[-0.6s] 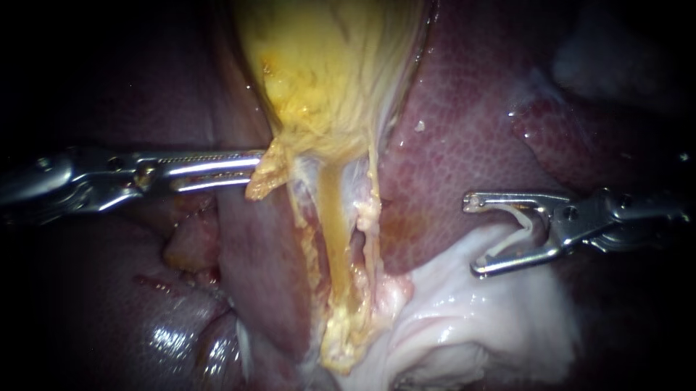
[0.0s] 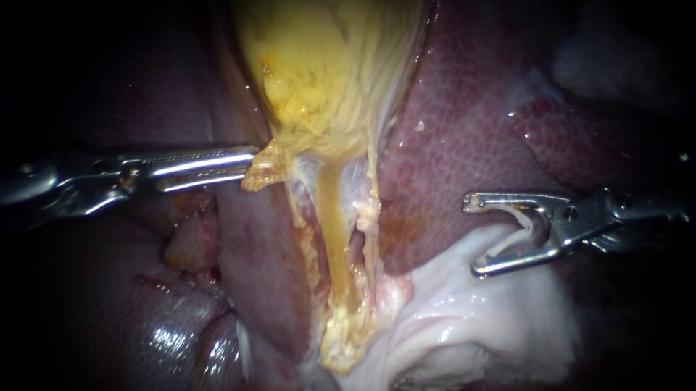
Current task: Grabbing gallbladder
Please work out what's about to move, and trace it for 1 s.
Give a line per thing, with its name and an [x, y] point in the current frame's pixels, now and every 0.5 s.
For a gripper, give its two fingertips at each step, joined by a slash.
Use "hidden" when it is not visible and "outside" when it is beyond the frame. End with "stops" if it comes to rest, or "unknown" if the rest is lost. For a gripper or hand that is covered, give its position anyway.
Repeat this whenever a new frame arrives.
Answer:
left gripper: [259, 151]/[262, 159] [233, 142]/[239, 194] [271, 137]/[280, 194]

